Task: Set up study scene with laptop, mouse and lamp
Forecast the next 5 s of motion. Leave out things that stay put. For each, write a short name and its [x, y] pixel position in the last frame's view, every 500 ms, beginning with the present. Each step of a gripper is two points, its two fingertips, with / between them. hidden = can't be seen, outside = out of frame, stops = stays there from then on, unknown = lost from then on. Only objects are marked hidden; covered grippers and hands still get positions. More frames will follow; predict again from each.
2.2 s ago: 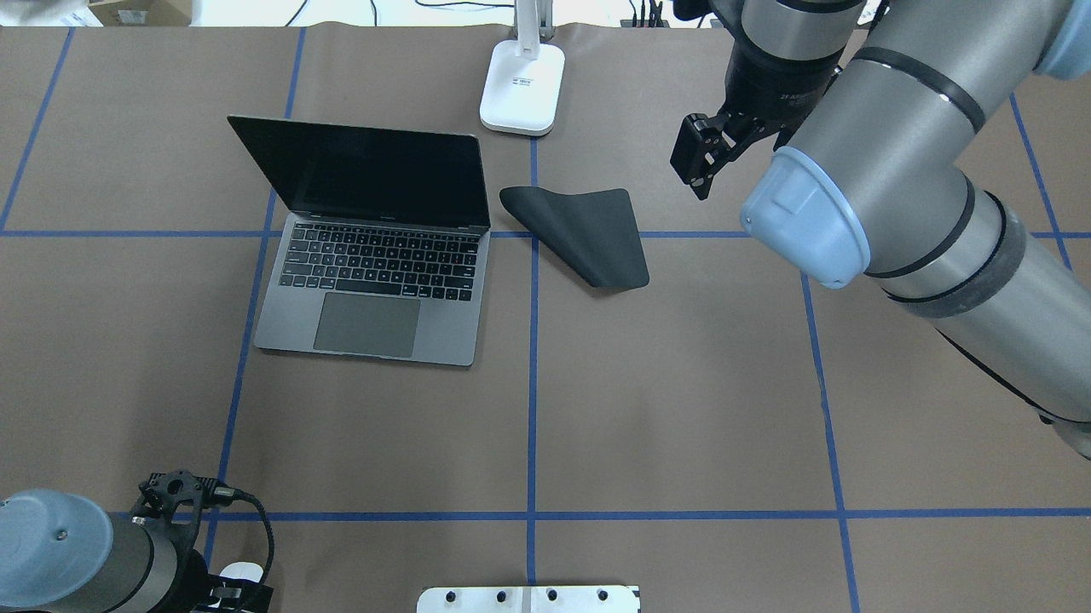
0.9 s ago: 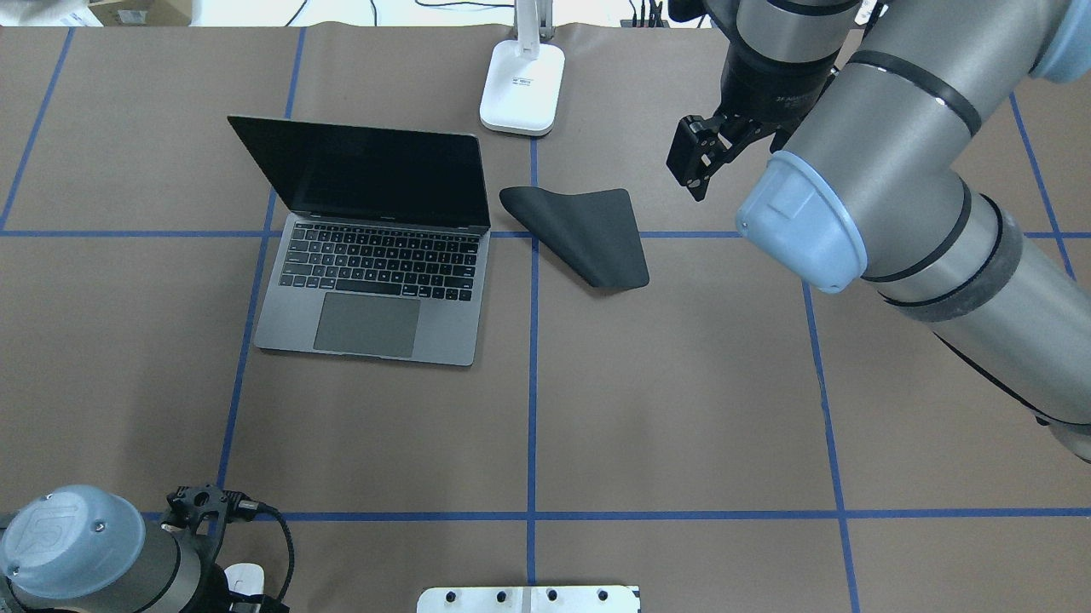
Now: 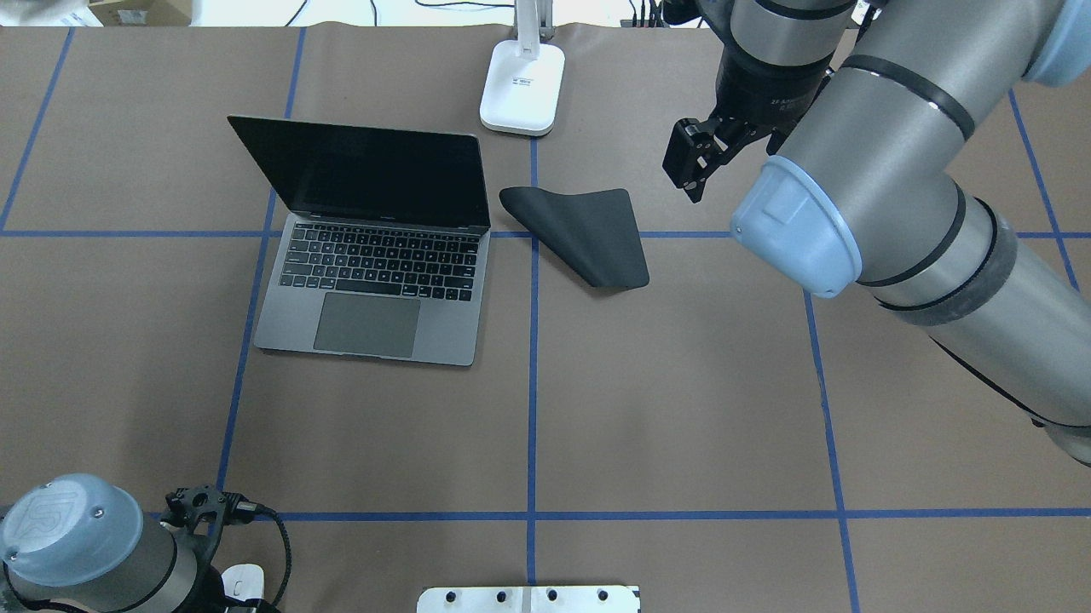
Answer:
white computer mouse: [240, 603] [240, 603] [240, 603] [241, 604] [249, 606] [254, 608] [254, 608] [253, 592] [254, 558] [272, 507] [310, 462]
robot's left gripper: outside outside outside outside outside outside outside [227, 611]/outside [228, 566]/[274, 569] [252, 509]/[297, 509] [282, 467]/[326, 467]
robot's right gripper: [694, 195]/[770, 160] [692, 196]/[768, 161] [691, 197]/[767, 160] [691, 197]/[766, 161] [691, 197]/[766, 160] [691, 198]/[766, 161] [692, 197]/[767, 161] [693, 197]/[768, 160] [703, 196]/[779, 159] [729, 183]/[806, 148] [767, 172]/[840, 139]

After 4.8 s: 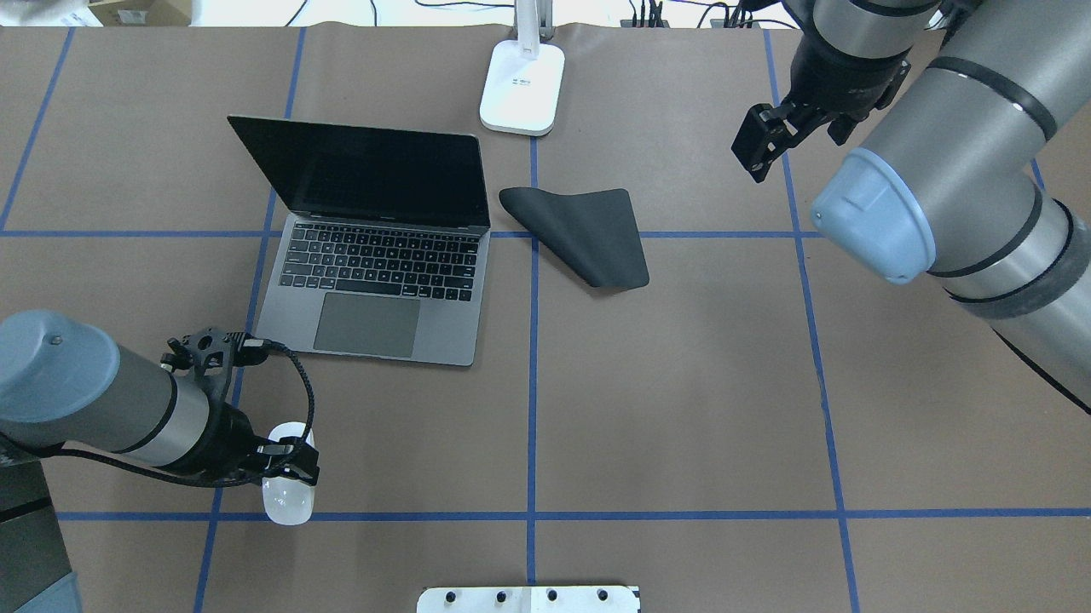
white computer mouse: [290, 473] [354, 438] [414, 408] [481, 368] [554, 302] [574, 251] [570, 237] [569, 227] stops
robot's left gripper: [267, 480]/[311, 480] [330, 443]/[377, 443] [406, 403]/[454, 401] [484, 373]/[532, 369] [533, 303]/[579, 294] [554, 253]/[597, 242] [548, 236]/[590, 226] [548, 225]/[590, 216] [546, 215]/[587, 208] [548, 213]/[591, 206] [536, 210]/[598, 202]
robot's right gripper: [755, 176]/[830, 141] [788, 163]/[861, 131] [819, 147]/[893, 118] [847, 140]/[920, 114] [852, 138]/[924, 113] [854, 136]/[926, 111] [856, 134]/[928, 109] [857, 132]/[930, 107] [859, 131]/[931, 106] stops

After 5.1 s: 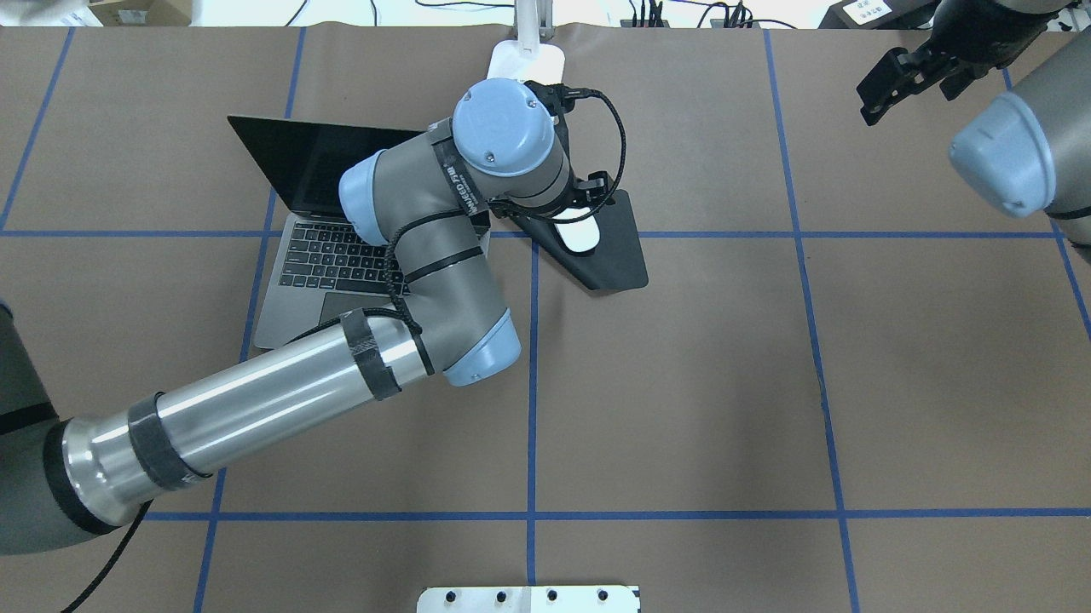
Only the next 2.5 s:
robot's left gripper: [529, 213]/[592, 206] [468, 256]/[535, 252] [363, 289]/[434, 296] [141, 263]/[213, 285] outside outside
robot's right gripper: [869, 119]/[943, 94] [907, 85]/[983, 57] [976, 103]/[1052, 80] outside outside outside

